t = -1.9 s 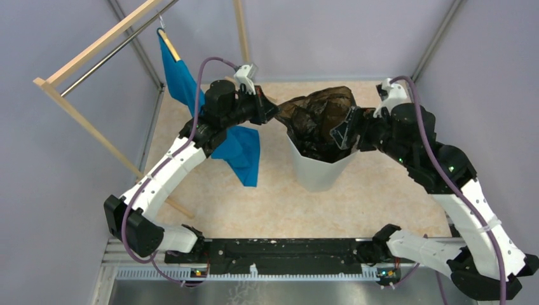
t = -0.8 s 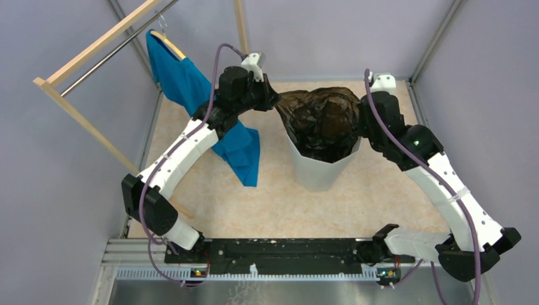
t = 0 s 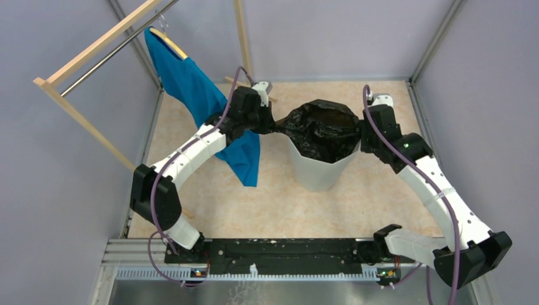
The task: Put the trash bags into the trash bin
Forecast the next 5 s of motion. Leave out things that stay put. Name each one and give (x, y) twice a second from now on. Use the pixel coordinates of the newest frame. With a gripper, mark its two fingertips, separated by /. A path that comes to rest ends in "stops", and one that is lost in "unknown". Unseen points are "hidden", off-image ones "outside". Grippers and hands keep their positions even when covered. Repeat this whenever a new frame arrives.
black trash bag: (322, 129) (323, 130) (323, 132) (322, 133) (322, 133) (324, 142) (325, 143) (325, 145) (324, 145) (320, 147) (318, 148)
robot's left gripper: (276, 126)/(276, 126) (282, 134)/(282, 134) (281, 143)/(281, 143) (282, 143)/(282, 143) (282, 143)/(282, 143) (282, 142)/(282, 142) (282, 142)/(282, 142) (283, 142)/(283, 142) (283, 141)/(283, 141) (284, 141)/(284, 141) (285, 145)/(285, 145)
robot's right gripper: (368, 140)/(368, 140) (365, 146)/(365, 146) (369, 126)/(392, 129) (310, 126)/(326, 109) (311, 139)/(311, 139) (314, 180)/(314, 180) (316, 187)/(320, 182) (344, 165)/(357, 160) (366, 133)/(387, 140) (353, 141)/(359, 144) (348, 155)/(350, 157)

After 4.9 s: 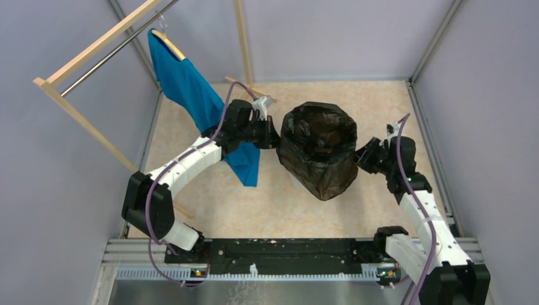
robot's left gripper: (285, 144)/(285, 144) (282, 146)/(282, 146) (281, 146)/(281, 146) (281, 148)/(281, 148) (280, 150)/(280, 150) (281, 150)/(281, 150) (282, 150)/(282, 150) (283, 149)/(284, 149) (276, 147)/(282, 148) (263, 139)/(279, 145) (230, 129)/(248, 151)
robot's right gripper: (349, 155)/(351, 156) (364, 138)/(377, 144) (317, 106)/(337, 101) (307, 143)/(329, 134) (308, 116)/(330, 114) (305, 142)/(327, 135) (300, 159)/(321, 151) (297, 157)/(317, 150) (304, 135)/(329, 128) (305, 127)/(329, 115) (268, 181)/(280, 155)

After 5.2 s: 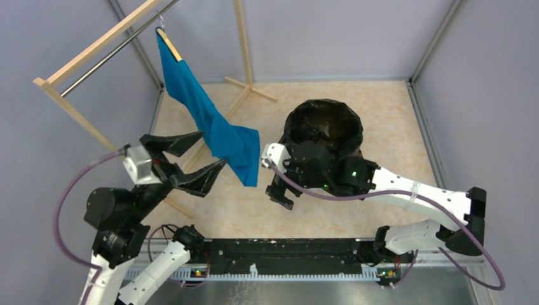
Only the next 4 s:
black trash bag: (323, 145) (327, 138) (340, 127) (372, 118) (379, 117) (382, 114) (395, 103) (406, 91) (409, 88)
white trash bin: (323, 146) (327, 141) (339, 132) (371, 123) (378, 120) (381, 118) (392, 108) (402, 99) (405, 96)
robot's left gripper: (205, 130)/(226, 156) (188, 128)/(214, 148) (195, 129)/(220, 149) (203, 127)/(227, 148) (209, 127)/(233, 147) (209, 127)/(233, 147) (210, 126)/(234, 146) (212, 126)/(236, 145) (215, 126)/(238, 142)
robot's right gripper: (271, 197)/(280, 171) (283, 194)/(286, 170) (302, 179)/(307, 156) (327, 162)/(339, 143) (291, 174)/(314, 165) (336, 152)/(356, 162) (356, 139)/(374, 151) (360, 129)/(376, 142) (334, 137)/(357, 144)

